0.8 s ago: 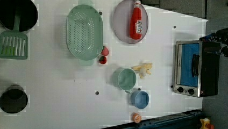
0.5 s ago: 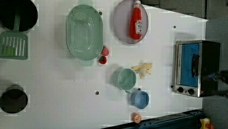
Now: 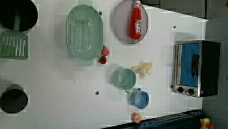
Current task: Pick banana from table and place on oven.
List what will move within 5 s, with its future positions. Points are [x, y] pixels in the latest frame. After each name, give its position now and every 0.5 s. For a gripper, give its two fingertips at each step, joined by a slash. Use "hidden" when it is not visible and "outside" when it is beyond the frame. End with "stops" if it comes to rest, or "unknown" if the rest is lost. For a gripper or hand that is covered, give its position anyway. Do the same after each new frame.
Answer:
peeled toy banana: [143, 69] [143, 69] [143, 69] [143, 69] [143, 69] [143, 69] [147, 69] [175, 67] [204, 65] [212, 67] [216, 67]
black robot gripper: outside [182, 68]/[191, 82] [167, 67]/[176, 79] [151, 67]/[160, 77] [143, 67]/[150, 75] [143, 65]/[148, 71] [149, 66]/[152, 71] [178, 63]/[182, 69] [206, 60]/[211, 68] [215, 62]/[220, 69] [218, 63]/[222, 68]

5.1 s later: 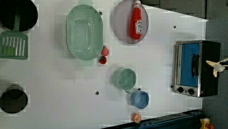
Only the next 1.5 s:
peeled toy banana: [217, 67] [215, 67] [213, 67] [211, 67]
black robot gripper: [219, 63]/[223, 68] [219, 63]/[225, 70] [219, 63]/[227, 72] [219, 62]/[227, 74]

